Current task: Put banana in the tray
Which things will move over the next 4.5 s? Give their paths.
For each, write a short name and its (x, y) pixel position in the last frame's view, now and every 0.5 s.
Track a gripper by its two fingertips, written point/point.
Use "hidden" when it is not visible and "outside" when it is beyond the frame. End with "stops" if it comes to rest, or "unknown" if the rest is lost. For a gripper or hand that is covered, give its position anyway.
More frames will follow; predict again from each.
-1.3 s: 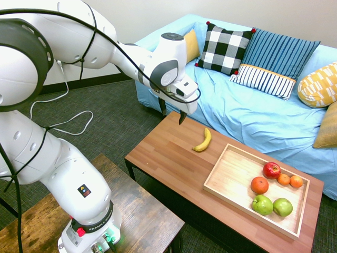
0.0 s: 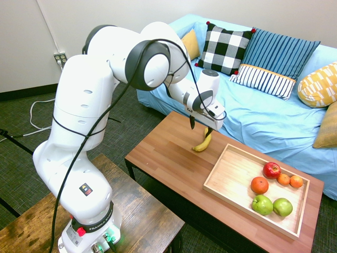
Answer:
yellow banana: (204, 142) (204, 142) (204, 142) (202, 140) (200, 139) (209, 129) (232, 140) (235, 169) (233, 179) (234, 180)
robot gripper: (192, 129)/(205, 138) (195, 135)/(207, 144) (197, 141)/(209, 149) (197, 141)/(205, 147) (197, 141)/(201, 144) (207, 130)/(211, 134) (231, 141)/(235, 145) (234, 170)/(238, 175) (231, 180)/(235, 184) (232, 181)/(236, 186)

